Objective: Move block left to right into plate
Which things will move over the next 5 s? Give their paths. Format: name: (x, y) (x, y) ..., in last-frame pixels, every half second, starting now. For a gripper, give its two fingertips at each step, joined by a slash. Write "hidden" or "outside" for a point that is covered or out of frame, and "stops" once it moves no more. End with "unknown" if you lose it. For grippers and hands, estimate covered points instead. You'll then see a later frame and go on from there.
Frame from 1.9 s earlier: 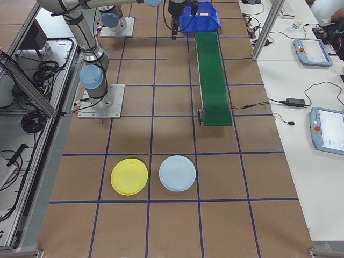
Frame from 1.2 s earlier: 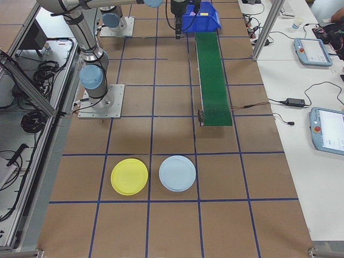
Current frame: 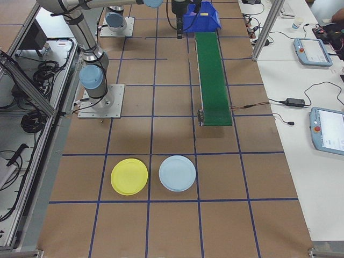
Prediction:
purple block: hidden hidden hidden hidden hidden hidden hidden (204, 26) (205, 32) (205, 35) (205, 38)
right gripper: outside outside outside (207, 4)/(207, 1) outside outside outside (205, 26)/(204, 21) (205, 31)/(205, 26) (206, 26)/(206, 20) (207, 21)/(207, 15)

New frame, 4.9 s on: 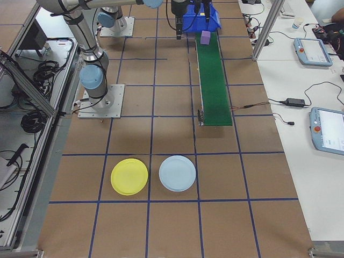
purple block: (205, 38) (206, 40) (206, 43) (207, 46) (207, 49) (207, 52) (208, 55) (208, 59) (209, 62) (209, 65) (210, 69)
yellow block: hidden hidden hidden hidden hidden (205, 14) (205, 12) (205, 11) (206, 15) (207, 27) (208, 37)
left gripper: (179, 39)/(179, 33) (179, 39)/(179, 33) (179, 39)/(179, 32) (179, 39)/(179, 32) (179, 39)/(179, 32) (179, 39)/(179, 32) (179, 39)/(179, 32) (179, 39)/(179, 32) (180, 40)/(180, 34) (181, 43)/(181, 37) (183, 48)/(184, 41)
right gripper: (207, 22)/(207, 16) (207, 18)/(207, 12) (207, 14)/(206, 9) (207, 13)/(206, 8) (207, 14)/(206, 9) (207, 14)/(206, 10) (207, 12)/(206, 8) (207, 11)/(206, 6) (207, 15)/(206, 10) (208, 25)/(207, 20) (208, 34)/(208, 29)

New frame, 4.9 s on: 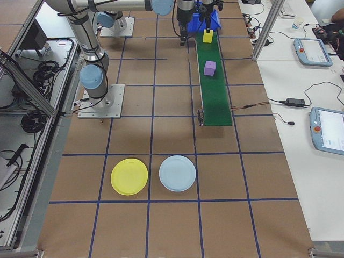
purple block: (210, 68) (210, 72) (211, 76) (211, 80) (212, 84) (212, 88) (213, 92) (213, 96) (214, 100) (214, 103) (213, 104)
yellow block: (207, 36) (208, 39) (209, 42) (209, 45) (209, 48) (210, 51) (210, 54) (211, 58) (211, 61) (212, 64) (213, 68)
left gripper: (182, 46)/(183, 39) (188, 56)/(188, 48) (193, 65)/(193, 57) (202, 79)/(202, 70) (210, 93)/(210, 82) (215, 102)/(215, 90) (215, 104)/(214, 92) (214, 106)/(214, 94) (213, 107)/(214, 96) (212, 107)/(214, 98) (212, 107)/(214, 99)
right gripper: (208, 33)/(207, 28) (210, 38)/(209, 32) (211, 43)/(210, 36) outside outside outside outside outside outside outside outside

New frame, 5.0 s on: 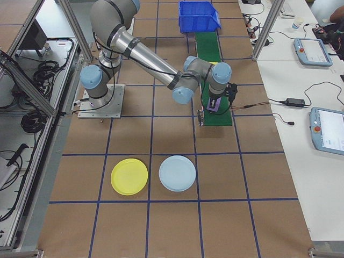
purple block: (213, 104) (204, 130) (193, 146) (183, 161) (175, 172) stops
yellow block: (213, 69) (213, 73) (214, 77) (214, 81) (215, 85) (215, 89) (216, 93) (216, 97) (217, 102) (217, 105) (217, 106)
left gripper: (212, 108)/(214, 99) (203, 133)/(204, 125) (194, 151)/(193, 141) (184, 167)/(182, 156) (181, 173)/(177, 160) (195, 148)/(193, 136) (208, 123)/(208, 111) (217, 108)/(218, 97) (218, 111)/(219, 99) (218, 111)/(219, 101) (218, 111)/(218, 102)

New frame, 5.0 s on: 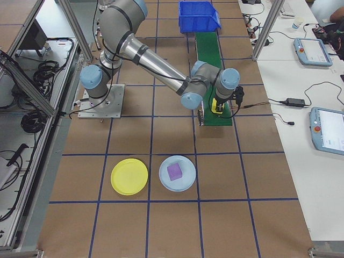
yellow block: (217, 106) (207, 103) (193, 107) (167, 133) (141, 159) (125, 176) (126, 178) stops
left gripper: (218, 111)/(218, 102) (209, 107)/(209, 98) (194, 111)/(194, 103) (165, 139)/(167, 129) (136, 166)/(140, 156) (119, 184)/(124, 172) (120, 187)/(126, 173) (131, 182)/(137, 167) (148, 172)/(152, 158) (162, 148)/(164, 136) (172, 101)/(173, 91)

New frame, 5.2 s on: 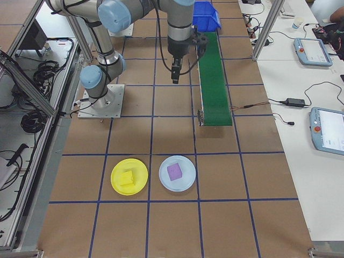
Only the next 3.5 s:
left gripper: (175, 83)/(176, 74) (176, 51)/(177, 43) (177, 29)/(177, 23) (176, 35)/(176, 29) (174, 41)/(175, 34) (175, 44)/(176, 37) (180, 42)/(180, 36) (183, 41)/(183, 34)

